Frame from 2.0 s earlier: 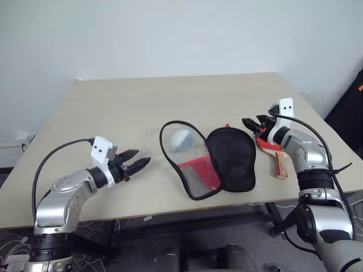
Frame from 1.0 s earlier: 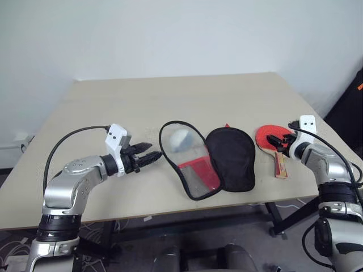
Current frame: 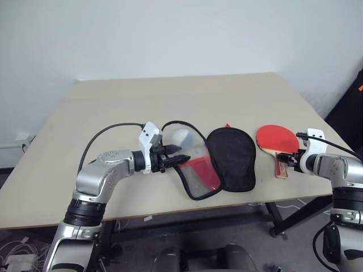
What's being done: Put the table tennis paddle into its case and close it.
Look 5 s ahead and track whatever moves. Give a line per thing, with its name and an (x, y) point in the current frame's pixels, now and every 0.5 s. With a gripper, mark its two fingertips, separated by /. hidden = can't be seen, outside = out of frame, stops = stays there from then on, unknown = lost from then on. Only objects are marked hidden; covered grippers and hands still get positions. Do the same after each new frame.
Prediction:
red table tennis paddle: (277, 147) (276, 146) (277, 144) (258, 146) (240, 147) (234, 151) (235, 154) (230, 155) stops
left gripper: (182, 148)/(191, 158) (184, 144)/(193, 154) (183, 145)/(192, 154) (186, 145)/(195, 154) (188, 144)/(197, 153) (189, 144)/(197, 153) (188, 144)/(197, 153) (187, 144)/(196, 152) (185, 143)/(194, 151) (161, 142)/(165, 146) (163, 172)/(167, 176)
right gripper: (277, 156)/(282, 155) (267, 155)/(271, 157) (274, 155)/(276, 158) (256, 155)/(258, 158) (238, 155)/(240, 159) (231, 158)/(233, 162) (231, 162)/(234, 165) (227, 163)/(230, 167) (227, 156)/(238, 156) (247, 118)/(251, 116) (254, 123)/(258, 120)

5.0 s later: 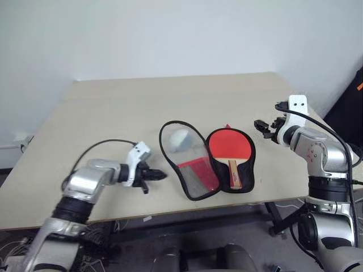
red table tennis paddle: (231, 155) (231, 155) (230, 155) (231, 155) (231, 155) (231, 155) (231, 155) (231, 155) (232, 155) (234, 155) (238, 157)
red and black paddle case: (208, 160) (229, 157) (231, 159) (233, 159) (233, 159) (233, 159) (233, 159) (233, 159) (233, 159) (235, 160) (239, 161)
blue and white plush zipper charm: (181, 140) (181, 140) (181, 141) (183, 141) (183, 141) (183, 141) (183, 141) (183, 141) (183, 141) (185, 141) (189, 141)
left gripper: (163, 172)/(167, 176) (213, 152)/(217, 156) (221, 155)/(225, 158) (220, 164)/(223, 167) (230, 167)/(233, 169) (224, 165)/(228, 169) (220, 164)/(225, 169) (220, 162)/(225, 167) (220, 157)/(221, 163) (223, 157)/(210, 170) (232, 160)/(216, 171)
right gripper: (254, 123)/(258, 120) (280, 97)/(285, 94) (284, 98)/(289, 94) (278, 108)/(282, 104) (281, 111)/(286, 107) (282, 114)/(288, 110) (284, 117)/(289, 113) (284, 120)/(289, 116) (282, 120)/(288, 116) (282, 121)/(287, 117) (286, 123)/(291, 119)

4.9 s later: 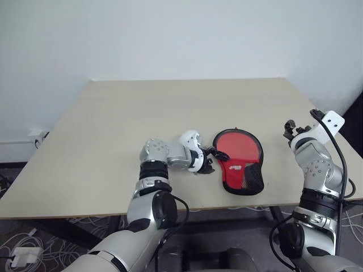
red table tennis paddle: (238, 157) (237, 157) (239, 157) (240, 159) (241, 168) (242, 175) (238, 173) (235, 173) (234, 173) (232, 173) (231, 172)
red and black paddle case: (239, 162) (238, 161) (241, 162) (241, 163) (243, 173) (244, 181) (239, 179) (236, 178) (235, 178) (233, 178) (232, 178)
blue and white plush zipper charm: (190, 141) (188, 141) (190, 141) (192, 142) (201, 144) (206, 146) (198, 149) (193, 150) (192, 150) (189, 150) (191, 148)
left gripper: (230, 158)/(215, 170) (238, 165)/(223, 174) (236, 169)/(233, 172) (233, 170)/(234, 176) (235, 184)/(234, 189) (236, 196)/(231, 199) (233, 187)/(229, 194) (231, 182)/(230, 188) (226, 178)/(227, 182) (196, 145)/(199, 148) (195, 140)/(198, 143)
right gripper: (285, 124)/(291, 120) (286, 123)/(291, 119) (283, 123)/(289, 120) (282, 124)/(288, 120) (282, 123)/(287, 119) (281, 123)/(286, 119) (278, 124)/(283, 120) (273, 126)/(278, 122) (262, 128)/(266, 125) (235, 139)/(240, 136) (225, 149)/(230, 147)

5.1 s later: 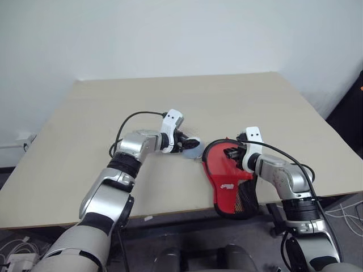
blue and white plush zipper charm: (192, 148) (191, 147) (192, 146) (194, 144) (196, 139) (199, 134) (201, 130) (208, 128) (201, 131) stops
left gripper: (196, 141)/(200, 144) (198, 149)/(202, 152) (200, 152)/(204, 155) (199, 147)/(201, 150) (200, 142)/(203, 144) (202, 136)/(206, 139) (204, 131)/(208, 134) (211, 131)/(215, 133) (203, 133)/(207, 135) stops
right gripper: (223, 151)/(229, 149) (225, 154)/(230, 152) (225, 154)/(230, 152) (224, 156)/(229, 155) (222, 158)/(227, 156) (220, 161)/(225, 159) (219, 163)/(223, 161) (220, 163)/(224, 161) (220, 159)/(225, 157) (222, 156)/(227, 154) (236, 170)/(240, 170)

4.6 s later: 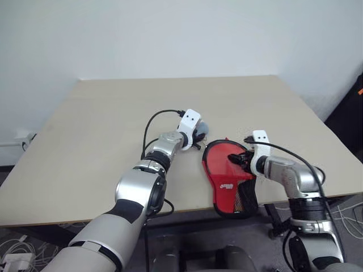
red table tennis paddle: (230, 172) (231, 172) (231, 172) (230, 172) (228, 173) (226, 180) (228, 184) (227, 182) stops
red and black paddle case: (231, 178) (231, 178) (231, 178) (230, 178) (229, 179) (227, 186) (230, 189) (228, 186) stops
right gripper: (227, 157)/(232, 154) (238, 173)/(242, 174) (245, 186)/(248, 191) (237, 186)/(240, 192) (235, 187)/(238, 193) (233, 194)/(236, 199) (237, 197)/(241, 203) (241, 191)/(241, 198) (252, 169)/(245, 178) (234, 151)/(226, 158) (215, 162)/(209, 165)

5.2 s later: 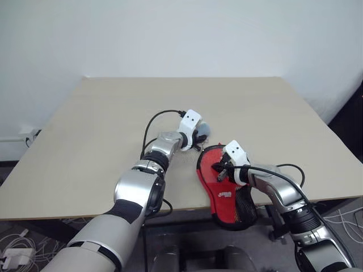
red table tennis paddle: (227, 182) (227, 182) (227, 182) (226, 182) (226, 182) (226, 182) (227, 183) (226, 183) (226, 184) (225, 184) (219, 183)
blue and white plush zipper charm: (201, 132) (209, 130) (207, 130) (206, 129) (205, 126) (200, 132) (194, 135) (182, 143) (181, 148) (180, 151) (176, 153)
left gripper: (203, 134)/(207, 136) (210, 133)/(215, 135) (209, 132)/(214, 135) (208, 132)/(213, 134) (208, 130)/(213, 132) (201, 113)/(215, 121) (185, 134)/(199, 140) (170, 146)/(187, 151) (148, 161)/(168, 164) (139, 170)/(161, 174) (147, 167)/(168, 173)
right gripper: (215, 164)/(212, 166) (216, 164)/(212, 167) (215, 165)/(212, 168) (215, 166)/(212, 169) (215, 167)/(212, 169) (215, 168)/(212, 170) (219, 168)/(215, 169) (234, 168)/(229, 169) (254, 175)/(249, 175) (264, 177)/(259, 175) (258, 177)/(254, 176)

